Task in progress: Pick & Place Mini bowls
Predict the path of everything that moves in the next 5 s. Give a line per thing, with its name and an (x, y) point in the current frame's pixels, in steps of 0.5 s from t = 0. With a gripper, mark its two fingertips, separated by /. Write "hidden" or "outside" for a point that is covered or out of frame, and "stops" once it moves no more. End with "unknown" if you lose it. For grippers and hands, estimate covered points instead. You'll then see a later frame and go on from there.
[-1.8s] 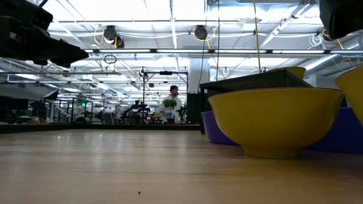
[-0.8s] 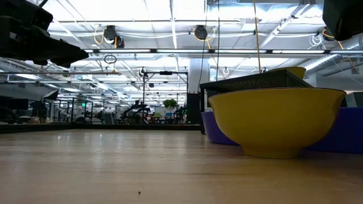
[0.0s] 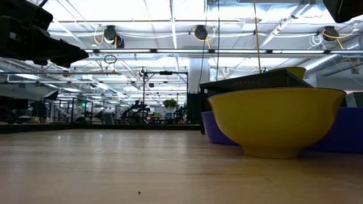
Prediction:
yellow mini bowl: hidden hidden hidden hidden hidden hidden (278, 1) hidden (240, 3) (249, 22) (258, 40)
right gripper: outside outside outside outside outside outside outside outside (252, 5)/(255, 6) (260, 21)/(263, 22) (268, 37)/(271, 38)

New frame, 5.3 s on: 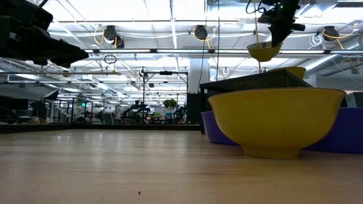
yellow mini bowl: (264, 51) (271, 50) (278, 56) (284, 68) (284, 70) stops
right gripper: (273, 47)/(276, 48) (280, 46)/(283, 46) (287, 52)/(290, 53) (293, 64)/(296, 64) (292, 66)/(298, 66) (283, 64)/(291, 64) (274, 51)/(302, 43) (266, 34)/(317, 17) outside outside outside

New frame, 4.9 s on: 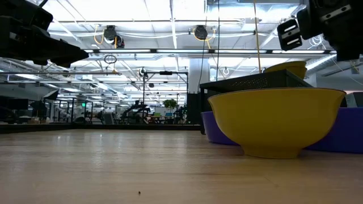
right gripper: outside outside outside outside outside outside outside outside outside (252, 41)/(270, 61) (254, 68)/(256, 84)

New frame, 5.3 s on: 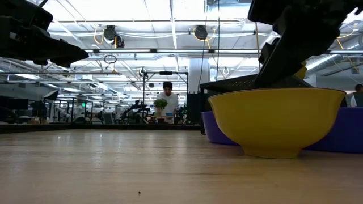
right gripper: (255, 85)/(247, 97) (261, 95)/(257, 103) (270, 98)/(269, 103) (275, 100)/(276, 105) (278, 102)/(282, 107) (279, 104)/(284, 109) (283, 107)/(289, 111) (285, 108)/(291, 112) (288, 108)/(294, 112) (286, 107)/(292, 111) (270, 88)/(272, 93)

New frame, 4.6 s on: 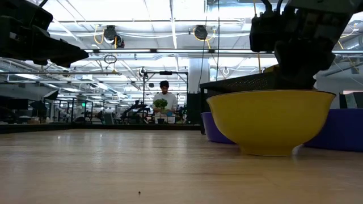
yellow mini bowl: (270, 120) (270, 120) (270, 120) (266, 119) (262, 119) (257, 119) (256, 119) (261, 120) stops
right gripper: (285, 107)/(291, 111) (266, 84)/(268, 89) (248, 61)/(245, 66) (250, 66)/(249, 72) (258, 79)/(261, 84) (266, 91)/(273, 97) (255, 99)/(259, 105) (261, 116)/(277, 124) (258, 119)/(263, 126) (257, 117)/(260, 123) (258, 115)/(261, 120)

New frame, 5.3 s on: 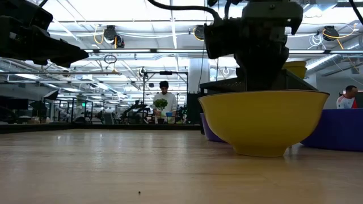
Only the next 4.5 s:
yellow mini bowl: (263, 120) (266, 121) (248, 48) (238, 21) (248, 27) (266, 41) (281, 59) (283, 63) (285, 68) (284, 68)
right gripper: (258, 114)/(260, 117) (254, 109)/(256, 112) (257, 34)/(260, 37) (253, 13)/(256, 15) (262, 23)/(265, 25) (280, 36)/(282, 38) (296, 53)/(298, 54) (290, 50)/(294, 52) (283, 48)/(290, 49) (282, 41)/(286, 43)

